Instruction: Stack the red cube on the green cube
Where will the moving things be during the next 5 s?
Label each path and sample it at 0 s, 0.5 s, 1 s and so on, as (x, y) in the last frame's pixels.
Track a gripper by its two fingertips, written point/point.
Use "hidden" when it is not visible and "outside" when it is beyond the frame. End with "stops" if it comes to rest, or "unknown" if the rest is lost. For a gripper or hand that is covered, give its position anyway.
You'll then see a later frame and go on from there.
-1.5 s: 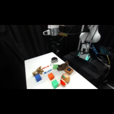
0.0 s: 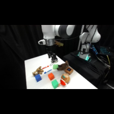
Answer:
gripper: (50, 58)/(53, 62) (49, 62)/(53, 67) (49, 65)/(53, 70) (48, 68)/(52, 73) (48, 69)/(51, 74) (48, 71)/(52, 76) (49, 72)/(52, 77) (49, 73)/(53, 78) (49, 74)/(52, 78) (49, 75)/(51, 78) (50, 74)/(52, 77)

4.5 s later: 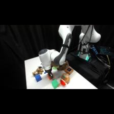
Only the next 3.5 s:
red cube: (51, 76) (52, 75) (53, 74) (54, 75) (55, 77) (55, 79) (55, 81) (55, 82)
gripper: (49, 75)/(51, 78) (50, 74)/(52, 77) (51, 72)/(53, 75) (53, 73)/(55, 77) (54, 75)/(56, 79) (54, 78)/(56, 82) (54, 79)/(56, 83) (52, 77)/(56, 84)

